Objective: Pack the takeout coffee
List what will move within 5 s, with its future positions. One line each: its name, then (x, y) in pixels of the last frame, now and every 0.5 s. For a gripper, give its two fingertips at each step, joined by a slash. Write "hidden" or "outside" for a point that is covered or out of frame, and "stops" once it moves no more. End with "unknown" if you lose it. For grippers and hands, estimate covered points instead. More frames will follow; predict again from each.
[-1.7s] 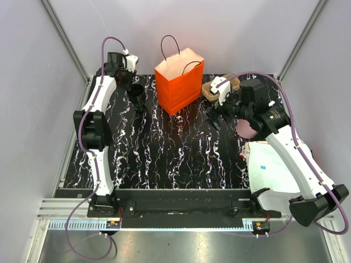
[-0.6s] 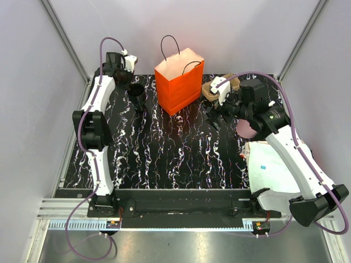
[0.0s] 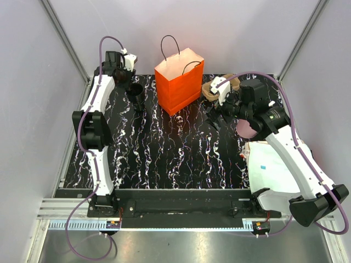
black coffee cup: (136, 94) (136, 94) (135, 94) (135, 94) (135, 94) (135, 94) (135, 94) (135, 94) (135, 94) (135, 93) (132, 86)
robot's left gripper: (126, 86)/(131, 88) (126, 85)/(130, 86) (126, 85)/(129, 86) (125, 85)/(128, 86) (125, 85)/(128, 86) (126, 85)/(128, 86) (126, 87)/(128, 88) (126, 87)/(128, 88) (126, 87)/(128, 88) (127, 87)/(127, 87) (125, 81)/(125, 81)

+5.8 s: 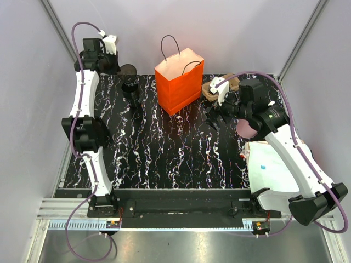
black coffee cup: (128, 75) (145, 101) (161, 126) (177, 141) (183, 142) stops
robot's left gripper: (119, 70)/(119, 70) (120, 66)/(120, 66) (155, 116)/(155, 116) (176, 132)/(176, 132) (181, 132)/(181, 132) (180, 130)/(182, 132) (172, 117)/(182, 130) (108, 109)/(125, 117) (89, 126)/(105, 130) (92, 122)/(104, 125) (96, 122)/(104, 124)
robot's right gripper: (204, 120)/(216, 104) (205, 118)/(216, 101) (209, 113)/(223, 98) (222, 121)/(238, 108) (224, 124)/(239, 112) (224, 123)/(240, 111) (224, 124)/(239, 111) (216, 115)/(230, 103) (213, 115)/(227, 103) stops

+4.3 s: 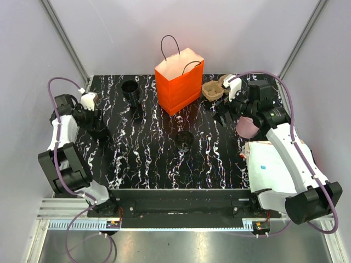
black cup lid: (94, 124) (94, 124) (94, 124) (94, 124) (94, 124) (94, 124) (94, 124) (94, 124) (93, 123) (93, 117) (114, 112)
robot's left gripper: (92, 123)/(105, 126) (95, 122)/(104, 125) (97, 124)/(104, 126) (99, 126)/(102, 127) (99, 125)/(102, 126) (95, 121)/(103, 124) (97, 125)/(102, 126) (99, 125)/(101, 126) (99, 125)/(101, 125) (98, 118)/(99, 119) (125, 115)/(125, 116)
robot's right gripper: (213, 117)/(227, 104) (213, 117)/(226, 105) (213, 117)/(226, 105) (212, 118)/(225, 105) (212, 118)/(225, 105) (212, 118)/(225, 105) (213, 117)/(226, 105) (212, 118)/(225, 105) (212, 118)/(225, 105) (212, 118)/(225, 105) (206, 122)/(214, 104)

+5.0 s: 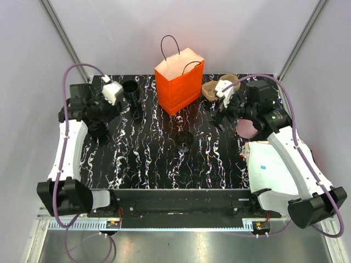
black cup lid: (111, 111) (141, 118) (152, 119) hidden (158, 129) (158, 128) (157, 128) (157, 128) (156, 128) hidden (178, 116)
robot's left gripper: (119, 113)/(120, 113) (145, 126)/(145, 127) (154, 129)/(154, 130) (154, 132)/(154, 133) (156, 134)/(156, 134) (156, 134)/(156, 135) (157, 135)/(157, 136) (157, 135)/(157, 136) (157, 131)/(157, 138) (152, 105)/(154, 124) (157, 106)/(158, 125)
robot's right gripper: (208, 121)/(218, 103) (193, 136)/(192, 115) (168, 128)/(163, 107) (163, 125)/(158, 103) (170, 144)/(163, 124) (172, 141)/(167, 121) (165, 140)/(161, 121) (160, 134)/(157, 120) (160, 133)/(159, 129) (164, 137)/(164, 133) (179, 125)/(180, 120)

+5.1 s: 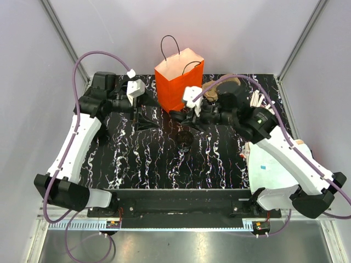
black cup lid: (178, 116) (185, 98) (192, 138) (204, 153) (218, 166) (220, 169) (220, 169) (220, 166) (214, 153) (194, 130) (180, 116)
robot's left gripper: (161, 106)/(161, 125) (169, 102)/(170, 117) (172, 93)/(174, 104) (163, 100)/(171, 112) (157, 109)/(167, 120) (156, 110)/(166, 121) (155, 111)/(165, 122) (155, 111)/(165, 121) (155, 108)/(164, 122) (156, 89)/(161, 113) (167, 100)/(165, 125)
robot's right gripper: (182, 122)/(183, 118) (188, 103)/(189, 101) (188, 105)/(189, 102) (200, 114)/(204, 107) (214, 156)/(218, 140) (218, 178)/(220, 162) (218, 181)/(219, 166) (217, 173)/(217, 173) (207, 152)/(207, 152) (187, 130)/(187, 130) (181, 124)/(181, 124)

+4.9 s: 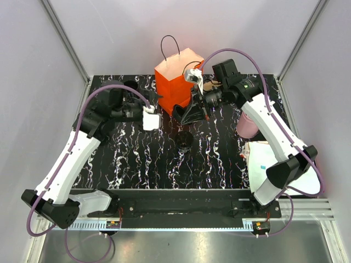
black cup lid: (179, 114) (181, 120) (182, 124) (182, 123) (183, 124) (185, 126) (186, 127) (187, 119) hidden hidden hidden
robot's left gripper: (163, 97)/(163, 121) (178, 110)/(173, 135) (184, 116)/(176, 140) (188, 114)/(178, 135) (189, 122)/(181, 137) (188, 129)/(185, 134) (186, 129)/(184, 134) (187, 123)/(187, 126) (187, 122)/(188, 124) (190, 125)/(190, 127) (190, 126)/(190, 128)
robot's right gripper: (181, 122)/(181, 122) (184, 127)/(184, 127) (188, 131)/(188, 131) (188, 131)/(188, 131) (189, 129)/(189, 129) (191, 130)/(191, 130) (197, 130)/(194, 116) (204, 118)/(208, 100) (198, 116)/(202, 102) (189, 118)/(191, 107) (186, 117)/(187, 111)

